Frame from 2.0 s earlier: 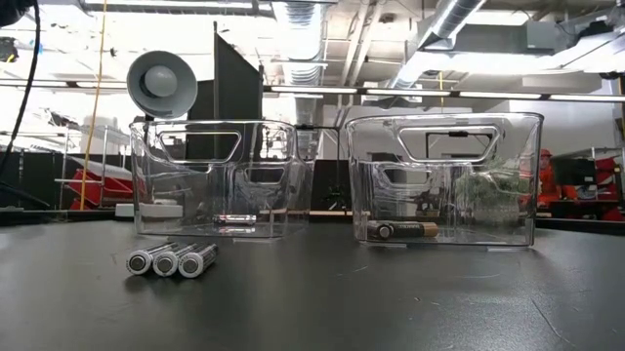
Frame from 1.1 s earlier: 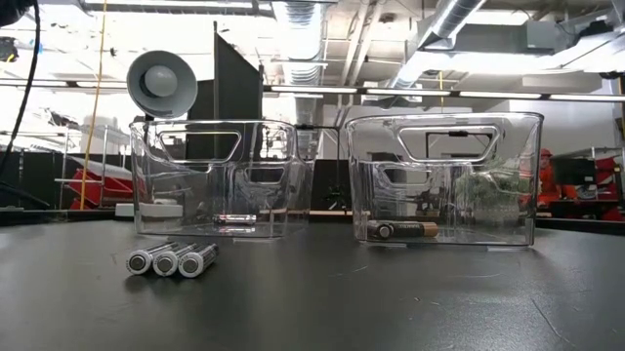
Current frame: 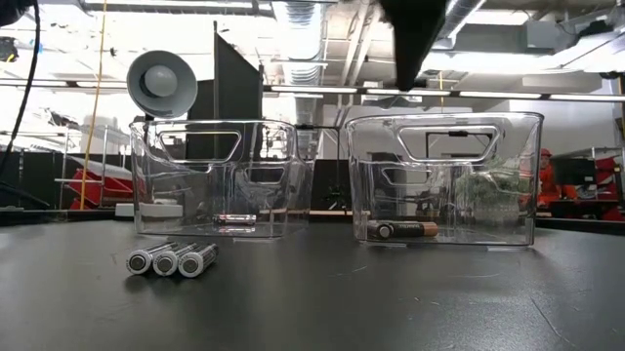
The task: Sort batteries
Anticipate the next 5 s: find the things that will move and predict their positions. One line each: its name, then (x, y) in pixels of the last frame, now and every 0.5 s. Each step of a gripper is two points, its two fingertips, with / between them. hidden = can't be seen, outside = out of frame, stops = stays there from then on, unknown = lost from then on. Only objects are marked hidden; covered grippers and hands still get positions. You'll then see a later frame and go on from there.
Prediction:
clear plastic bin: (443, 180) (443, 180) (442, 180) (441, 179) (441, 179) (440, 179) (422, 179) (403, 178) stops
black and copper battery: (408, 229) (408, 229) (408, 229) (407, 229) (407, 229) (406, 229) (390, 229) (373, 228) stops
black and copper battery: (380, 230) (380, 230) (379, 230) (378, 230) (377, 230) (377, 230) (359, 229) (340, 229) stops
right gripper: (402, 91)/(408, 89) (369, 133)/(375, 131) (380, 173)/(386, 171) (392, 214)/(397, 212) (387, 214)/(393, 212) (384, 214)/(390, 212) (382, 215)/(388, 214) (378, 194)/(384, 192) (417, 123)/(423, 120) outside outside

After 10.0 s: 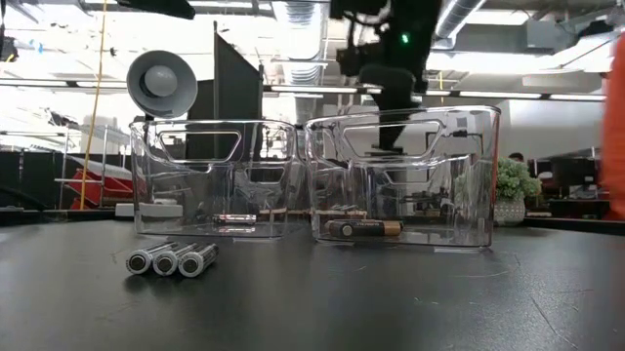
clear plastic bin: (402, 178) (402, 178) (394, 164) (397, 178) stops
silver battery: (151, 258) (151, 258) (151, 258) (151, 258) (151, 258) (151, 258) (151, 258) (151, 258) (127, 259) stops
black and copper battery: (371, 228) (371, 228) (362, 217) (362, 226) (398, 227) (434, 228) (453, 228) stops
black and copper battery: (339, 229) (339, 229) (333, 218) (345, 225) (356, 226) stops
black and copper battery: (387, 148) (391, 203) (388, 206) (385, 222) stops
left gripper: (190, 18)/(194, 13) (196, 36)/(199, 31) (197, 47)/(200, 42) (196, 55)/(199, 51) (181, 87)/(192, 81) (130, 193)/(170, 180) (92, 218)/(156, 197) (113, 254)/(175, 230) (106, 269)/(170, 246) (107, 269)/(157, 251) (107, 270)/(144, 256)
right gripper: (384, 151)/(390, 149) (388, 206)/(394, 204) (385, 210)/(391, 208) (381, 210)/(388, 207) (378, 167)/(384, 163) (379, 59)/(386, 57) outside outside outside outside outside

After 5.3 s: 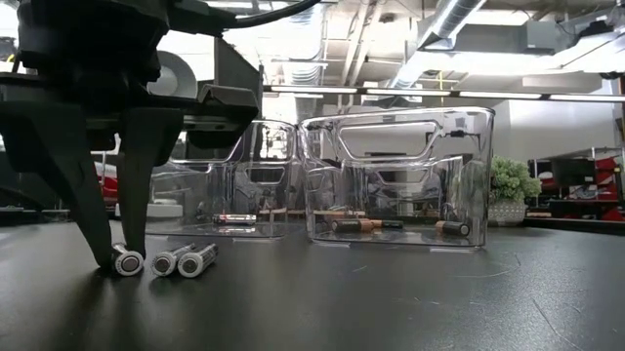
silver battery: (125, 259) (102, 260) (107, 258) (113, 256) (107, 256) (103, 256) (111, 252) (108, 251) (101, 251) (95, 251) (101, 251)
left gripper: (107, 270)/(137, 259) (83, 266)/(117, 258) (95, 252)/(115, 248) (94, 249)/(127, 244) (77, 261)/(129, 254) (79, 264)/(114, 256) (88, 259)/(120, 252) (88, 253)/(128, 248) (86, 247)/(136, 244) (84, 242)/(144, 241) (68, 235)/(130, 242)

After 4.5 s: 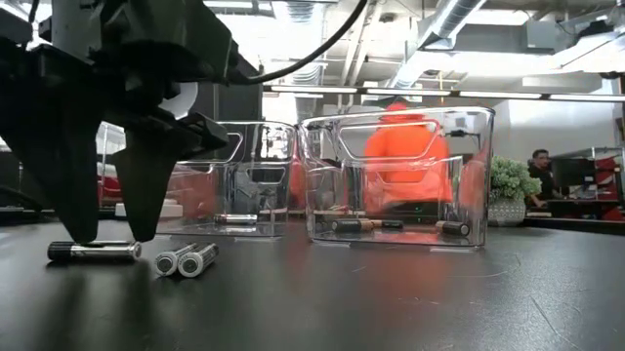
silver battery: (95, 251) (101, 251) (101, 251) (118, 250) (118, 250) (118, 250) (132, 245) (138, 227) (140, 206) (142, 185) (169, 109)
left gripper: (84, 242)/(144, 241) (68, 235)/(130, 242) (73, 258)/(133, 251) (108, 258)/(134, 252) (108, 258)/(134, 252) (109, 258)/(134, 252) (124, 254)/(146, 247) (131, 236)/(151, 229) (134, 214)/(154, 208) (137, 193)/(156, 187) (168, 112)/(181, 106)

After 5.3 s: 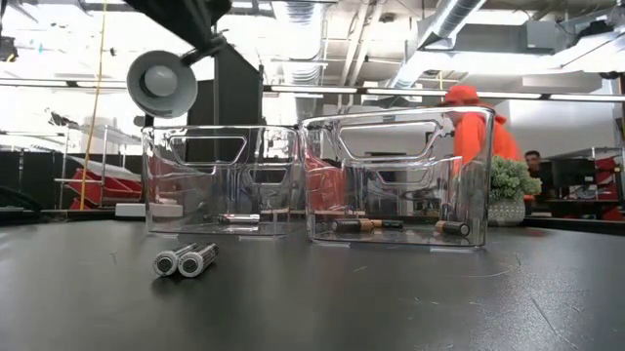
clear plastic bin: (227, 180) (227, 180) (227, 180) (225, 180) (221, 180) (215, 178) stops
silver battery: (203, 51) (256, 73) (263, 94) (252, 152) (234, 197) (227, 198) (220, 216) (214, 228) (209, 228) stops
left gripper: (205, 53)/(214, 45) (257, 77)/(263, 70) (264, 97)/(270, 91) (253, 154)/(259, 150) (236, 200)/(243, 195) (227, 201)/(236, 196) (219, 199)/(235, 199) (227, 159)/(245, 162) (244, 94)/(261, 98) (251, 35)/(265, 38) (225, 5)/(233, 2)

